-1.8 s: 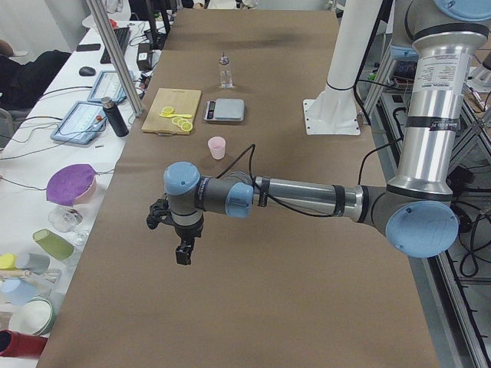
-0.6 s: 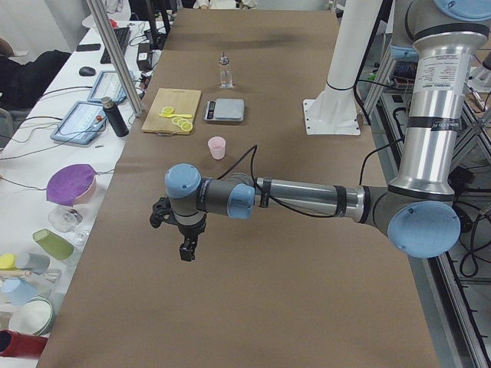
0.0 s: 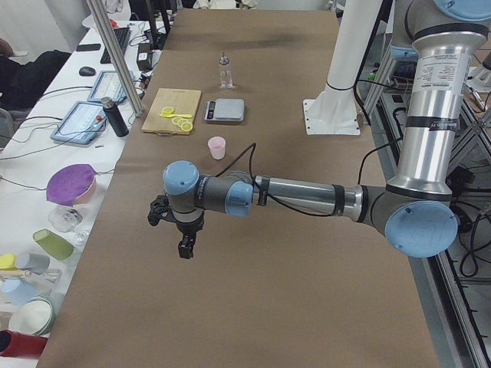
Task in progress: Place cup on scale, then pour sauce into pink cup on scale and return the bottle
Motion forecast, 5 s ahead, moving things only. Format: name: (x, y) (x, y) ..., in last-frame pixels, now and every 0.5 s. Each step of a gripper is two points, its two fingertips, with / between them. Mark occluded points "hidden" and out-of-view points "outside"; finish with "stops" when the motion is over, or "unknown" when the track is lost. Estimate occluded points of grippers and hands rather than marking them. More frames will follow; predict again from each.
pink cup: (217, 147) (217, 147) (217, 147) (217, 147) (217, 147) (215, 147) (214, 129) (213, 105) (217, 100) (222, 101) (222, 101)
robot's left gripper: (190, 254)/(198, 229) (180, 226)/(187, 203) (197, 172)/(199, 153) (209, 154)/(209, 138) (216, 157)/(216, 143) (216, 154)/(216, 151) (208, 140)/(208, 139) (215, 110)/(214, 109) (224, 105)/(223, 105) (227, 105)/(223, 97) (220, 121)/(217, 107)
robot's right gripper: (239, 6)/(241, 1) (239, 5)/(240, 0) (238, 5)/outside (238, 5)/outside (237, 5)/outside (237, 4)/outside (236, 4)/outside (235, 4)/outside (235, 4)/outside (232, 2)/outside outside

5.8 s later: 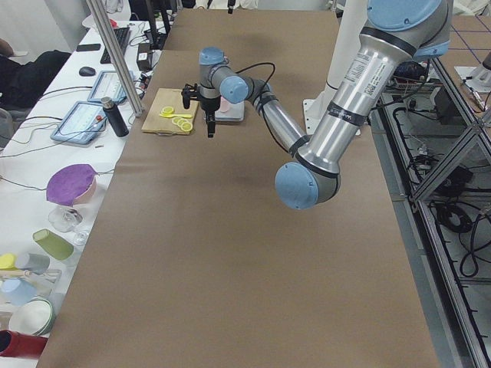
clear glass sauce bottle: (226, 73) (226, 73) (226, 73) (226, 73) (226, 73) (226, 73) (225, 73) (224, 73) (216, 61) (218, 62) (221, 64)
robot's left gripper: (209, 142)/(209, 128) (209, 147)/(208, 133) (209, 149)/(208, 134) (208, 150)/(208, 135) (208, 151)/(207, 136) (208, 152)/(207, 137) (208, 152)/(207, 138) (208, 152)/(207, 138) (207, 153)/(206, 138) (202, 156)/(201, 142) (200, 163)/(200, 148)
robot's right gripper: (239, 24)/(238, 17) (249, 48)/(246, 40) (243, 59)/(240, 51) (237, 69)/(234, 60) (233, 72)/(230, 63) (228, 75)/(225, 65) (224, 75)/(222, 68) (218, 73)/(216, 66) (214, 67)/(211, 57) (220, 69)/(217, 57) (222, 69)/(219, 58)

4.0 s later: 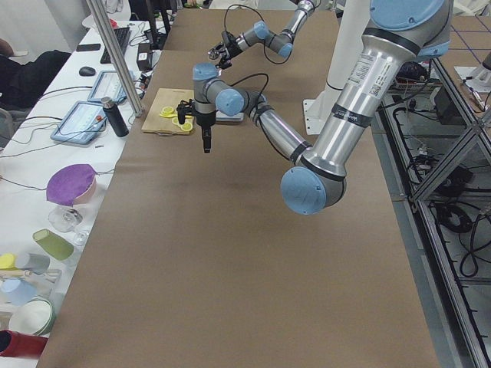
clear glass sauce bottle: (216, 61) (218, 62) (221, 64) (221, 65) (218, 63) (215, 62) (214, 63) (215, 66) (215, 64) (215, 51) (221, 51)
robot's left gripper: (207, 153)/(206, 138) (202, 156)/(201, 142) (200, 163)/(200, 148) (199, 167)/(199, 153) (198, 172)/(198, 157) (196, 174)/(197, 159) (196, 175)/(196, 160) (195, 174)/(195, 160) (194, 173)/(195, 159) (193, 169)/(194, 154) (193, 167)/(193, 152)
robot's right gripper: (214, 67)/(211, 57) (220, 69)/(217, 57) (222, 69)/(219, 58) (219, 68)/(217, 58) (216, 66)/(214, 56) (212, 64)/(211, 55) (211, 64)/(210, 54) (213, 68)/(211, 57) (212, 72)/(211, 59) (214, 54)/(211, 43) (222, 52)/(220, 44)

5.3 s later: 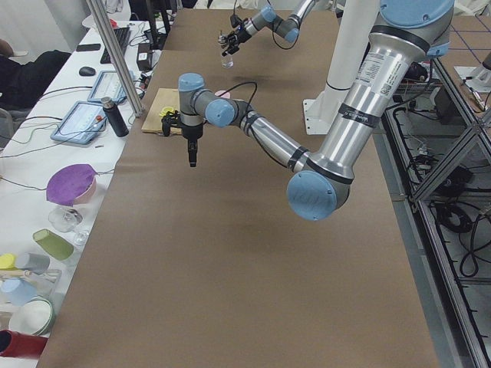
clear glass sauce bottle: (225, 51) (228, 58) (228, 60) stops
robot's right gripper: (223, 54)/(222, 47) (226, 60)/(225, 53) (227, 63)/(225, 56) (227, 61)/(225, 55) (228, 63)/(226, 56) (228, 64)/(226, 58) (229, 64)/(226, 56) (234, 63)/(231, 55) (248, 58)/(244, 50) (249, 39)/(244, 31) (237, 11)/(234, 5)

